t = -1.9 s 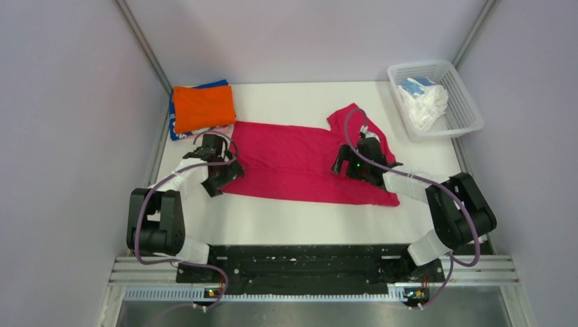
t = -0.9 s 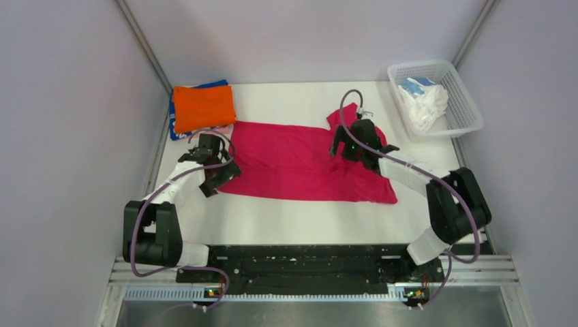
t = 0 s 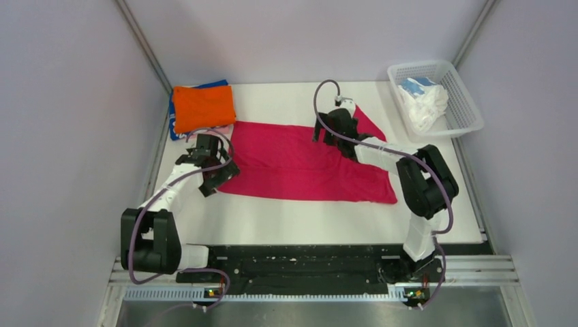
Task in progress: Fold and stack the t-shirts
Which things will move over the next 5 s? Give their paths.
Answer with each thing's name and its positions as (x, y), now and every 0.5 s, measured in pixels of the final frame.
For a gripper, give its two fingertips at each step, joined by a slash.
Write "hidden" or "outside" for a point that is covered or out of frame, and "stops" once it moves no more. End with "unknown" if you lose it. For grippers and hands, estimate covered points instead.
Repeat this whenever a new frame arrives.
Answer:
crimson t-shirt: (310, 161) (310, 161) (310, 164) (313, 177) (313, 177) (313, 177) (313, 177) (313, 177) (313, 178) (313, 180) (312, 185)
robot's left gripper: (215, 191)/(236, 176) (230, 177)/(249, 162) (231, 190)/(250, 176) (231, 207)/(249, 191) (219, 151)/(237, 138) (224, 141)/(236, 134) (229, 145)/(235, 142) (233, 145)/(233, 145) (234, 147)/(234, 147) (233, 146)/(233, 146) (230, 160)/(230, 160)
robot's right gripper: (315, 134)/(338, 137) (344, 168)/(369, 174) (359, 184)/(382, 195) (369, 198)/(393, 210) (360, 141)/(386, 149) (344, 104)/(367, 109) (335, 104)/(355, 107) (336, 114)/(353, 115) (348, 121)/(352, 122) (353, 129)/(353, 129) (361, 145)/(361, 145)

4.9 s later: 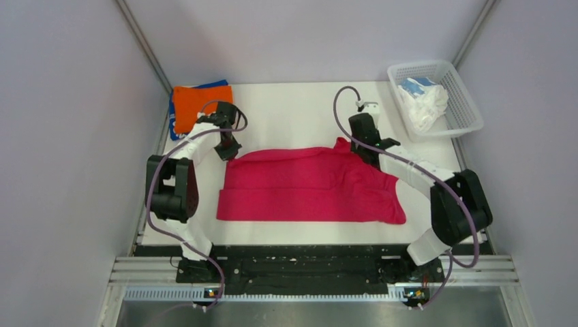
crimson t-shirt: (312, 184) (311, 191) (311, 193) (310, 188) (307, 177) (301, 161) (299, 162) (299, 162) (299, 162) (299, 162) (299, 172)
robot's left gripper: (231, 159)/(231, 159) (227, 167)/(227, 167) (212, 195)/(233, 181) (233, 178)/(254, 165) (250, 200)/(271, 189) (286, 217)/(306, 208) (291, 215)/(315, 211) (256, 221)/(278, 216) (267, 228)/(276, 226) (273, 227)/(273, 227) (269, 239)/(269, 239)
robot's right gripper: (359, 142)/(359, 142) (368, 166)/(369, 166) (353, 202)/(375, 204) (347, 184)/(371, 193) (340, 138)/(359, 149) (295, 103)/(312, 107) (288, 106)/(306, 109) (316, 142)/(339, 142) (320, 223)/(336, 223) (322, 229)/(327, 230) (325, 244)/(325, 244)

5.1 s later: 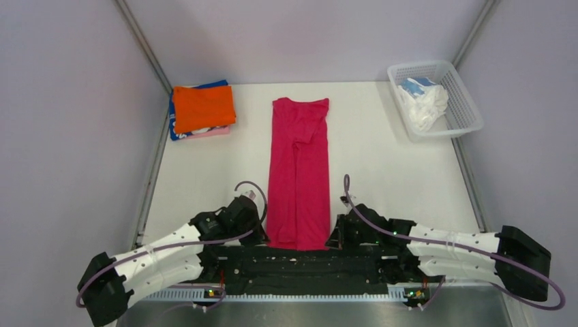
crimson t-shirt: (299, 174) (299, 160) (299, 148) (299, 146) (299, 145) (299, 145) (299, 145) (299, 145) (299, 150) (299, 165) (299, 177)
robot's left gripper: (269, 240)/(269, 240) (274, 195)/(274, 195) (271, 157)/(271, 157) (267, 147)/(277, 144) (252, 159)/(274, 151) (254, 192)/(271, 183) (272, 187)/(272, 187) (273, 186)/(273, 186) (271, 188)/(271, 188) (261, 205)/(261, 205) (260, 182)/(260, 182)
robot's right gripper: (325, 244)/(325, 244) (324, 201)/(324, 201) (322, 162)/(322, 162) (319, 151)/(322, 151) (303, 149)/(322, 148) (312, 182)/(333, 183) (321, 188)/(340, 192) (322, 185)/(331, 187) (324, 191)/(325, 191) (321, 213)/(321, 213) (325, 198)/(325, 198)

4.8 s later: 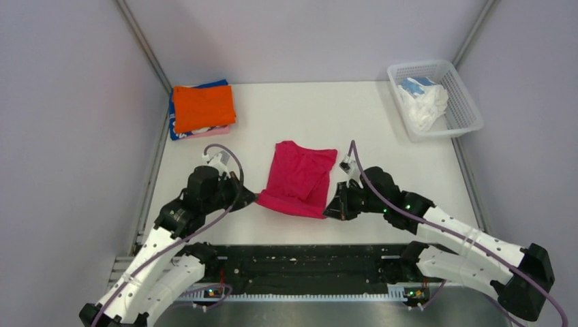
crimson t-shirt: (298, 180) (301, 173) (302, 169) (302, 168) (302, 168) (304, 167) (273, 139) (239, 106) (229, 104) (218, 102) (208, 101)
robot's left gripper: (257, 196)/(257, 196) (266, 151)/(266, 151) (272, 134)/(272, 134) (263, 138)/(283, 130) (271, 164)/(287, 157) (285, 162)/(285, 162) (255, 123)/(255, 123) (234, 92)/(234, 92) (221, 73)/(221, 73) (205, 84)/(205, 84) (169, 106)/(188, 96)
robot's right gripper: (323, 212)/(323, 212) (333, 170)/(334, 170) (334, 152)/(335, 152) (329, 145)/(348, 151) (341, 147)/(361, 155) (355, 155)/(377, 163) (360, 156)/(383, 163) (362, 156)/(385, 163) (363, 156)/(387, 164) (364, 158)/(387, 166) (365, 162)/(389, 170)

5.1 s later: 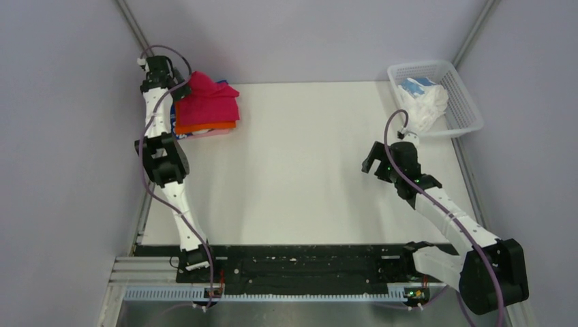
robot's left gripper: (166, 107)/(186, 95) (179, 100)/(199, 87) (206, 88)/(228, 79) (196, 88)/(216, 79) (178, 83)/(195, 69) (177, 80)/(197, 66) (191, 108)/(210, 96) (186, 122)/(202, 108) (193, 100)/(210, 87) (214, 87)/(229, 77) (211, 82)/(226, 71)
robot's right gripper: (365, 163)/(389, 171) (365, 163)/(389, 171) (365, 164)/(389, 172) (367, 165)/(392, 174) (369, 164)/(394, 173) (368, 165)/(392, 173) (368, 166)/(393, 175) (369, 169)/(393, 177) (370, 166)/(395, 175) (379, 162)/(404, 172) (379, 161)/(404, 171)

